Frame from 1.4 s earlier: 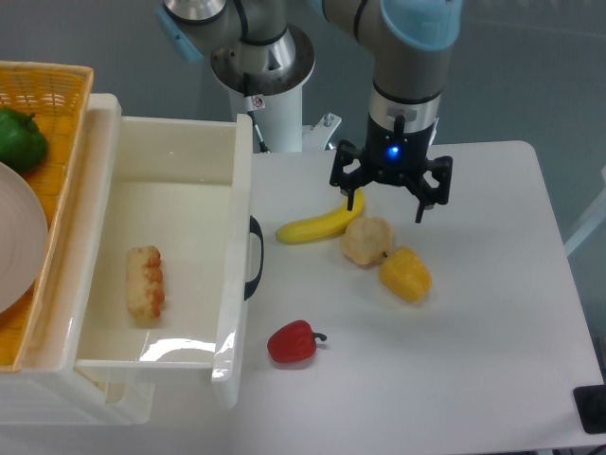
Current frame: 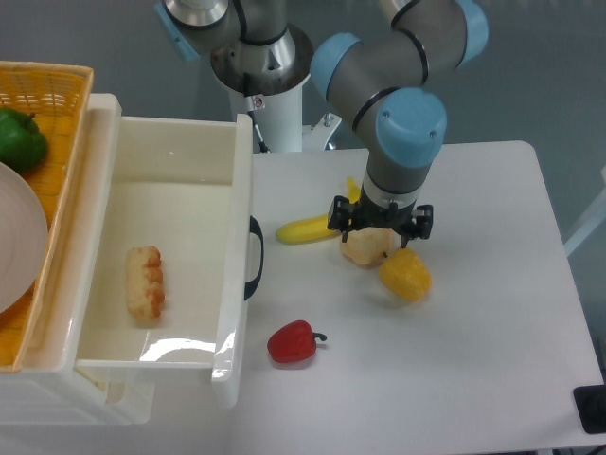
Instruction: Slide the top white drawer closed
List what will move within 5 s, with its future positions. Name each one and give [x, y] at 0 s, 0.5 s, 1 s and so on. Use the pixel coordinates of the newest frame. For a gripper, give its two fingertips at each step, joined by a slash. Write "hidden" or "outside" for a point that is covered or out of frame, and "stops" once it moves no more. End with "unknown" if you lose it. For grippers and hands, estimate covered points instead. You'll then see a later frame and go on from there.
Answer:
white drawer with black handle: [165, 250] [165, 250] [165, 250] [165, 250] [165, 250] [165, 250] [157, 250] [149, 250] [136, 250] [121, 250] [106, 250]
long golden bread loaf: [145, 282] [145, 282] [145, 282] [145, 282] [145, 282] [145, 282] [137, 282] [129, 282] [117, 282] [102, 282] [87, 282]
gripper: [399, 242]/[345, 236] [375, 259]/[323, 252] [349, 277]/[299, 270] [332, 286]/[281, 278] [329, 287]/[278, 280] [326, 288]/[275, 280] [320, 289]/[268, 280] [313, 290]/[261, 281] [299, 292]/[246, 284] [284, 293]/[230, 284] [272, 293]/[217, 284]

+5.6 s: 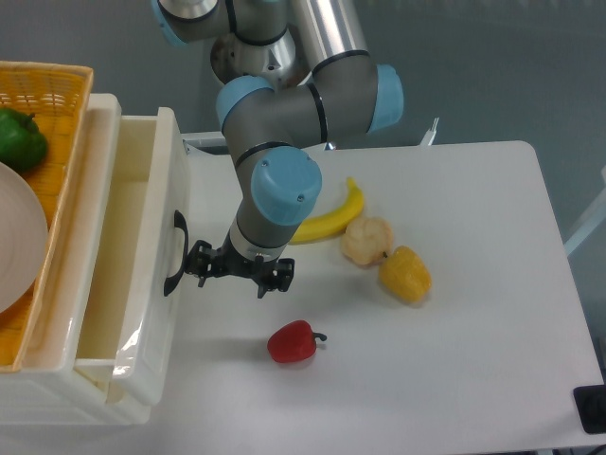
white drawer with black handle: [90, 250] [80, 250] [72, 250] [68, 250] [62, 250] [59, 250] stops
gripper: [257, 292]/[202, 282] [248, 292]/[193, 281] [240, 291]/[184, 280] [237, 291]/[181, 280] [229, 293]/[173, 283] [227, 293]/[171, 283] [226, 293]/[170, 284] [227, 294]/[170, 285] [225, 294]/[169, 284] [224, 294]/[167, 284] [265, 295]/[208, 288]

